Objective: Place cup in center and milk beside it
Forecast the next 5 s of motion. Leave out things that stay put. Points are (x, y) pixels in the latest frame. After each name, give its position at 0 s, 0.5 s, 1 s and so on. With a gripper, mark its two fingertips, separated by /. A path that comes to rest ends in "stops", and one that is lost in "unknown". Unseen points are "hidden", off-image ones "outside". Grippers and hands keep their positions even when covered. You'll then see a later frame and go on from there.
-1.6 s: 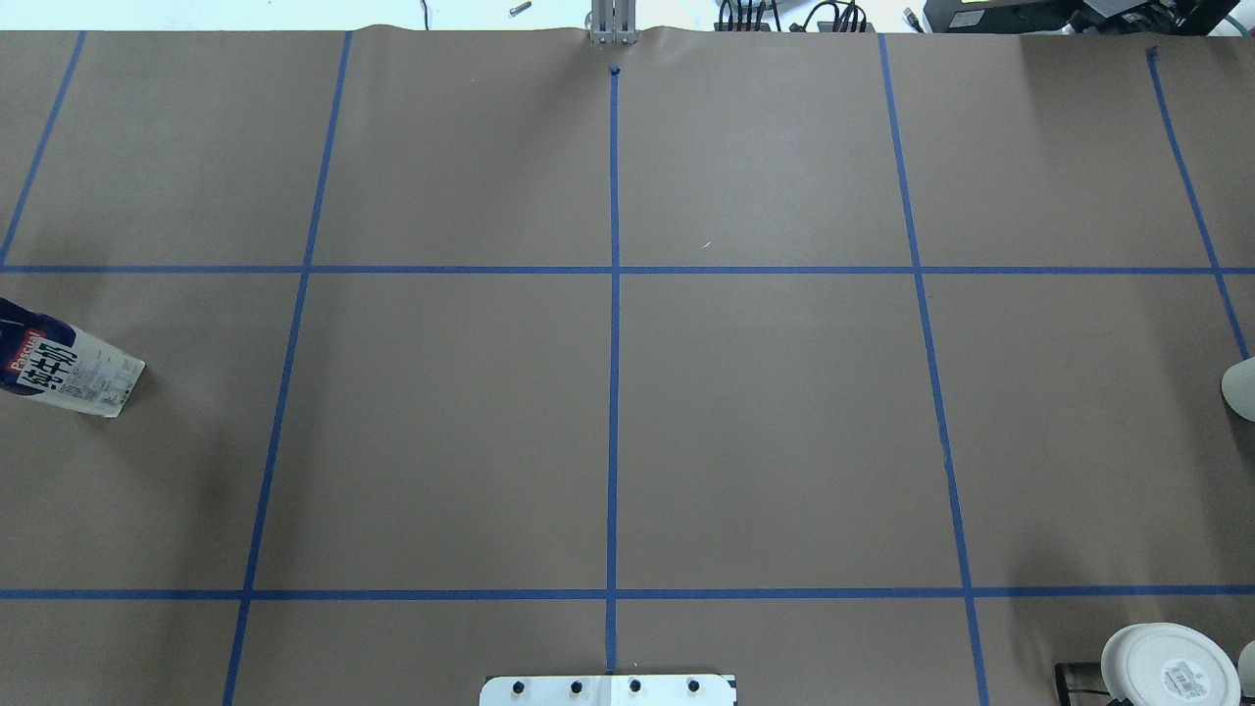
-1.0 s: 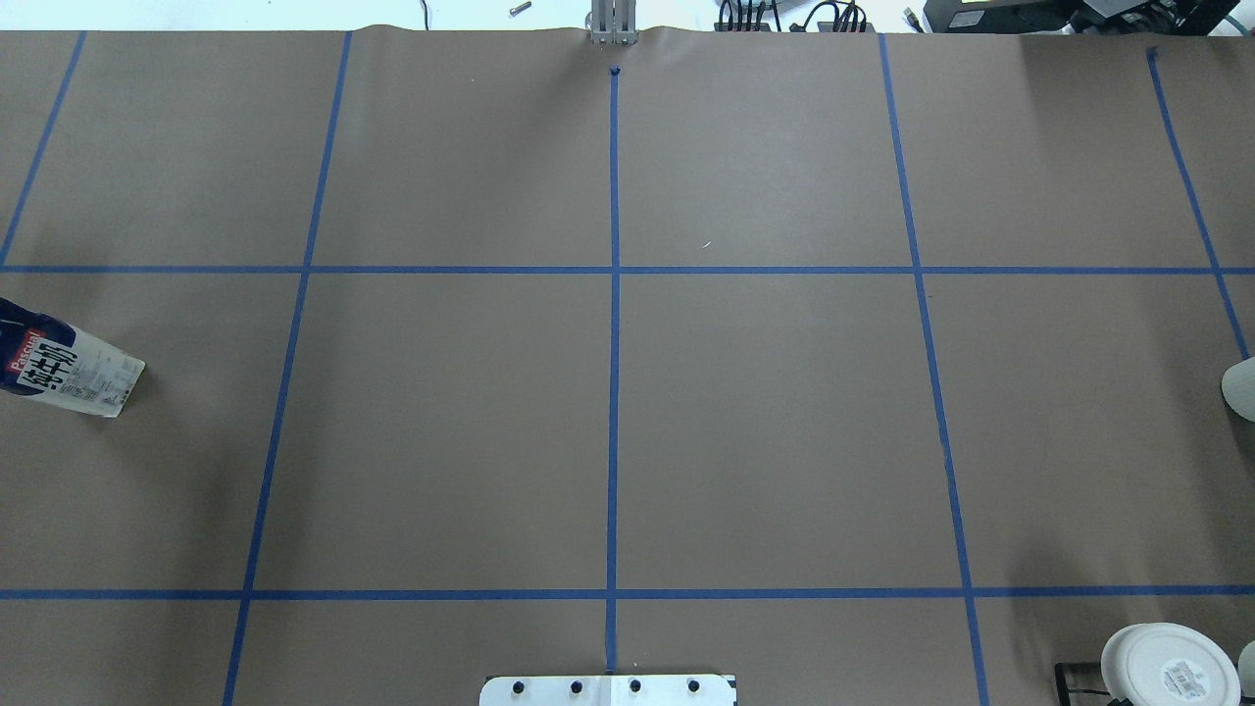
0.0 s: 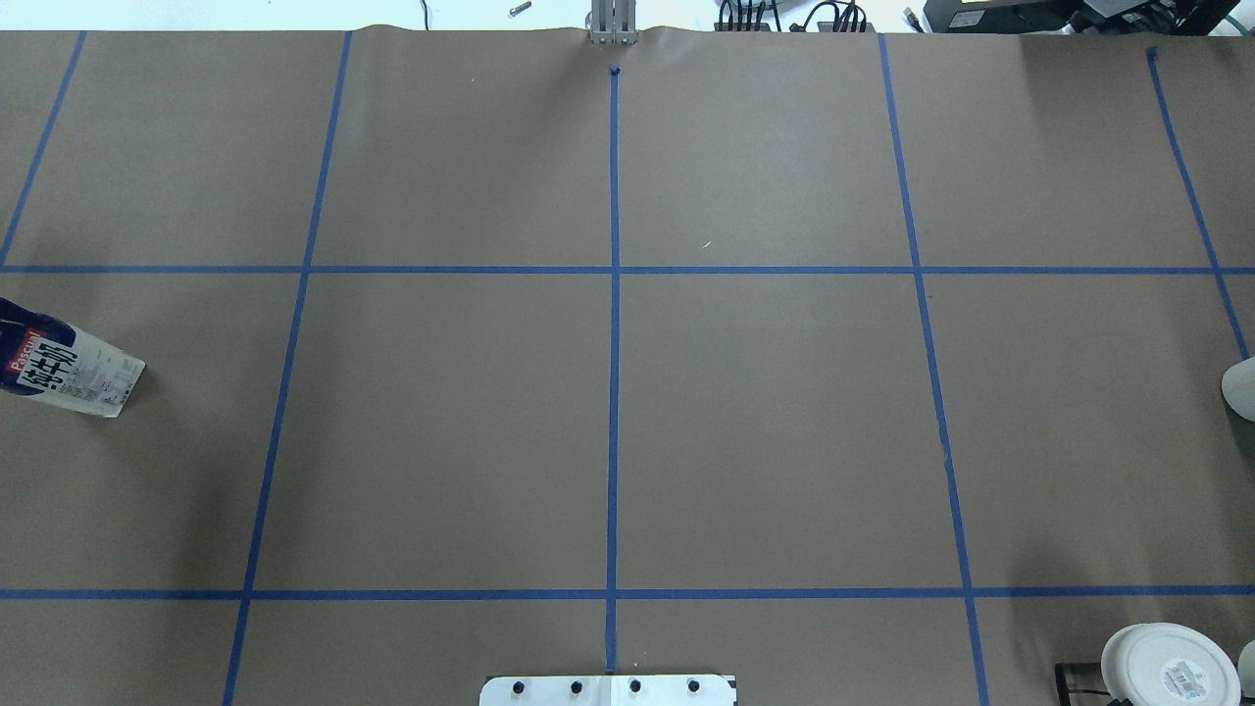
white mug: (1249, 386) (1249, 386) (1249, 386) (1249, 385) (1238, 368) (1198, 306) (1014, 256) (861, 285) (734, 343) (607, 401) (605, 398)
right gripper: outside outside outside outside outside (1228, 271)/(1247, 263) (1051, 240)/(1070, 230) (888, 269)/(902, 255) (748, 324)/(757, 309) (607, 379)/(611, 362) (607, 374)/(613, 348)

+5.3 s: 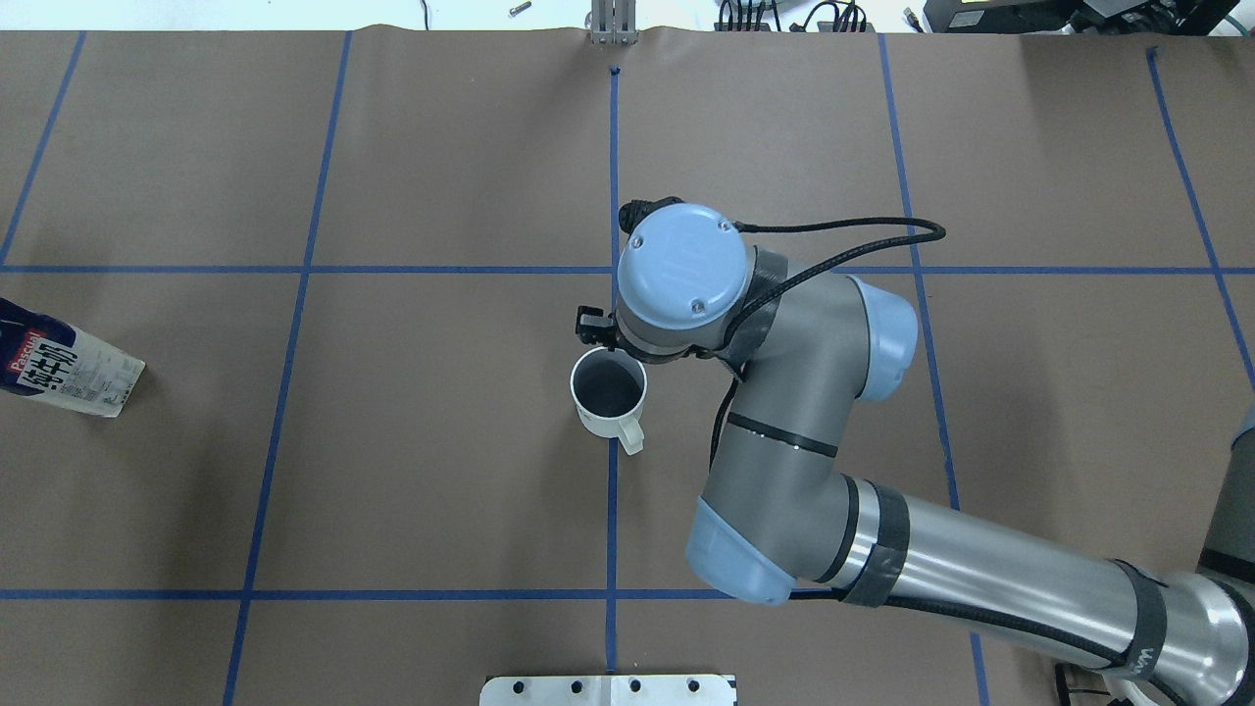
blue and white milk carton: (59, 363) (59, 363) (59, 363) (59, 363) (59, 363) (59, 363) (61, 361) (93, 348) (237, 303) (417, 328) (491, 353)
left gripper: outside outside outside outside outside outside outside outside (227, 263)/(220, 239) (402, 289)/(398, 266) (486, 313)/(484, 289)
right gripper: (620, 347)/(625, 320) (731, 209)/(735, 182) (990, 94)/(994, 69) outside outside outside outside outside outside outside outside

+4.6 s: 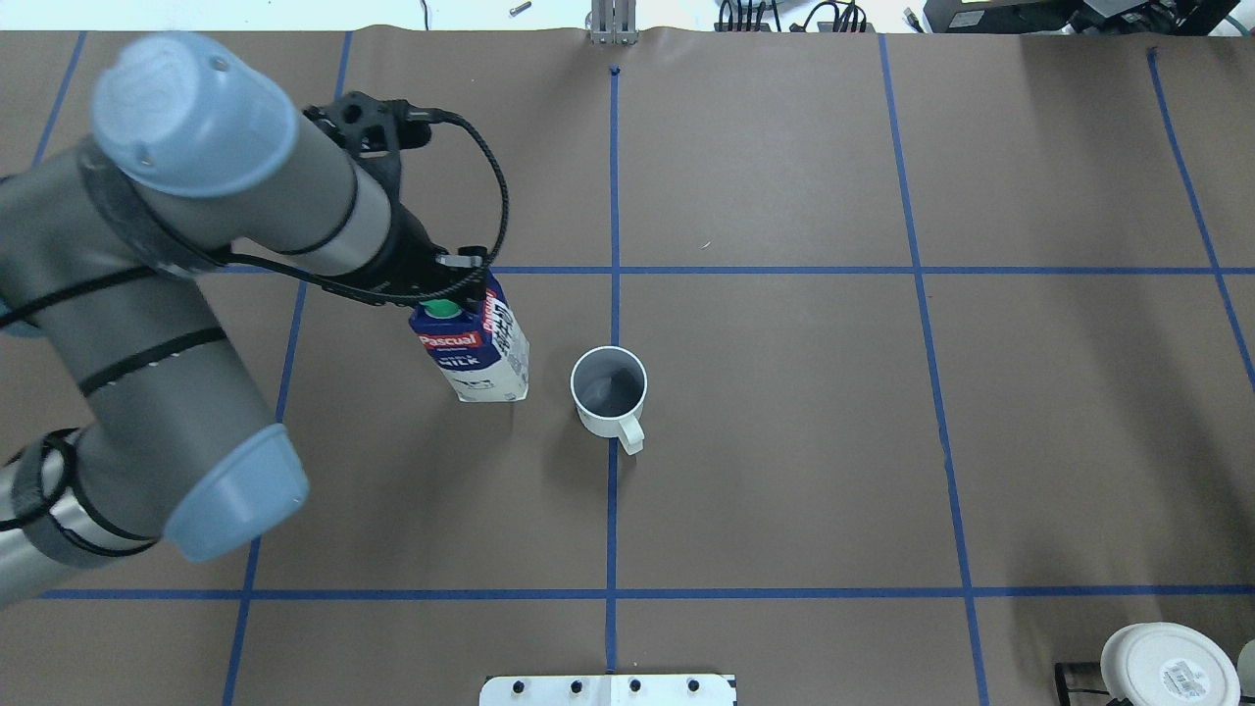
blue and white milk carton: (473, 341) (498, 358) (524, 375) (535, 382) stops
left gripper: (467, 298)/(465, 277) (494, 319)/(493, 295) (521, 340)/(521, 313) (520, 332)/(520, 302) (383, 288)/(386, 261) (107, 231)/(117, 213) outside outside outside outside outside

